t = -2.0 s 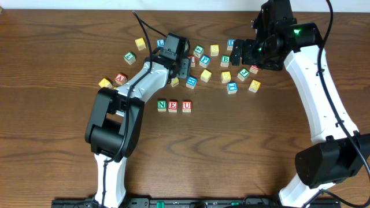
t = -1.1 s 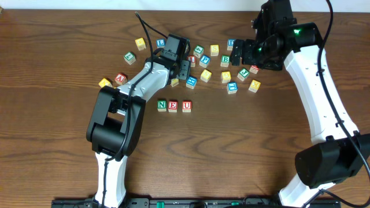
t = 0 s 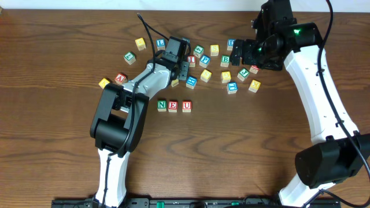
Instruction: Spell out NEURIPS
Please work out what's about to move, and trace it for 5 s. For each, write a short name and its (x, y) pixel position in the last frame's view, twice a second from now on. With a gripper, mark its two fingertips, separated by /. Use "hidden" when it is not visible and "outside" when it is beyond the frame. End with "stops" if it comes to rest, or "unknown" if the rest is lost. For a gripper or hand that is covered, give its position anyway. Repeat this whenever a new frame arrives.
robot's left gripper: (173, 65)/(181, 67) (172, 58)/(178, 60) (175, 75)/(183, 77) (193, 96)/(200, 97) (196, 101)/(203, 102) (195, 103)/(202, 104) (193, 103)/(200, 104) (192, 103)/(199, 104) (190, 103)/(200, 104) (190, 103)/(198, 104) (187, 101)/(197, 102)
robot's right gripper: (231, 58)/(259, 62) (231, 58)/(259, 62) (231, 58)/(259, 62) (231, 58)/(259, 62) (231, 58)/(259, 62) (231, 58)/(259, 62) (231, 58)/(259, 62) (231, 58)/(259, 62) (231, 58)/(259, 62) (234, 57)/(262, 61) (248, 52)/(277, 57)

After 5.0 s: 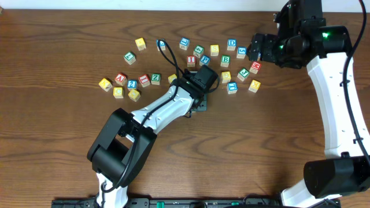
robot's left gripper: (187, 101)/(197, 102) (185, 84)/(196, 86) (155, 76)/(167, 76) (143, 73)/(156, 74) (139, 63)/(152, 64) (140, 60)/(153, 61) (141, 52)/(154, 53) (136, 46)/(149, 46) (127, 47)/(140, 46) (135, 56)/(147, 58) (141, 62)/(151, 67)
robot's right gripper: (248, 52)/(277, 57) (248, 53)/(277, 58) (248, 55)/(277, 60) (243, 56)/(272, 60) (242, 56)/(271, 60) (242, 56)/(271, 60) (242, 57)/(272, 61) (242, 51)/(271, 55) (241, 50)/(270, 54) (237, 51)/(266, 54) (237, 52)/(266, 55)

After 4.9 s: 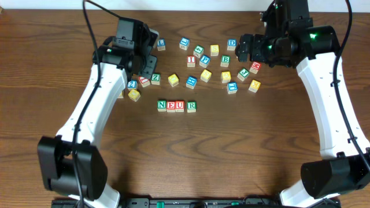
robot's left gripper: (140, 60)/(151, 65) (142, 62)/(151, 68) (141, 72)/(149, 79) (138, 73)/(145, 81) (139, 76)/(146, 84) (139, 75)/(146, 82) (140, 75)/(146, 82) (138, 74)/(144, 79) (128, 59)/(134, 60) (163, 67)/(170, 67) (205, 93)/(211, 94)
robot's right gripper: (237, 51)/(266, 55) (237, 53)/(266, 57) (237, 55)/(266, 58) (237, 55)/(266, 58) (237, 55)/(266, 58) (237, 55)/(266, 58) (237, 55)/(266, 58) (237, 55)/(266, 58) (237, 53)/(266, 56) (245, 48)/(274, 53) (258, 48)/(287, 56)

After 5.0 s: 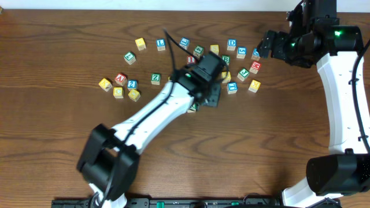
robot's left gripper: (205, 93)/(211, 94) (200, 102)/(206, 103) (197, 102)/(203, 103) (197, 102)/(204, 104) (195, 102)/(206, 104) (194, 102)/(208, 105) (195, 99)/(209, 102) (174, 81)/(190, 83) (140, 69)/(156, 70) (137, 68)/(153, 69) (136, 68)/(153, 69)
robot's right gripper: (258, 48)/(287, 56) (258, 50)/(287, 57) (258, 50)/(287, 58) (258, 51)/(287, 58) (258, 51)/(287, 58) (258, 51)/(287, 58) (258, 51)/(287, 58) (258, 51)/(287, 58) (253, 51)/(282, 57) (249, 51)/(278, 57) (248, 51)/(277, 57)

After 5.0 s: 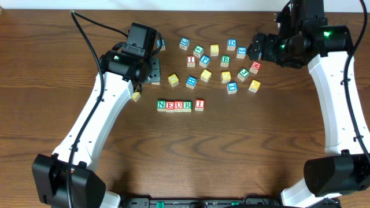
robot's left gripper: (136, 68)/(153, 69) (137, 68)/(153, 69) (137, 66)/(153, 67) (140, 57)/(153, 57) (151, 46)/(164, 46) (138, 46)/(151, 45) (117, 55)/(130, 53) stops
robot's right gripper: (248, 51)/(277, 57) (248, 51)/(277, 57) (243, 51)/(271, 56) (241, 51)/(270, 55) (241, 49)/(269, 53) (221, 44)/(240, 48) (194, 44)/(212, 47) (196, 52)/(211, 55) (199, 59)/(210, 62) (201, 58)/(211, 60) (203, 57)/(211, 59)

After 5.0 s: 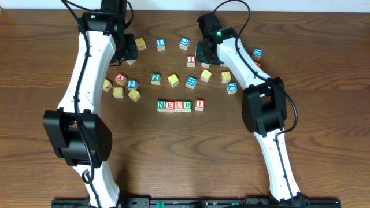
blue P block: (206, 62) (208, 62) (213, 52) (221, 38) (241, 58) (233, 79) (218, 99) (214, 101) (213, 102) (211, 104) (210, 105)
robot's right gripper: (203, 57)/(211, 59) (206, 57)/(210, 58) (210, 44)/(215, 45) (216, 33)/(222, 33) (242, 49)/(249, 49) (220, 77)/(226, 76) (214, 94)/(219, 94) (211, 97)/(216, 97) (209, 100)/(214, 100) (208, 100)/(215, 101) (206, 100)/(217, 101)

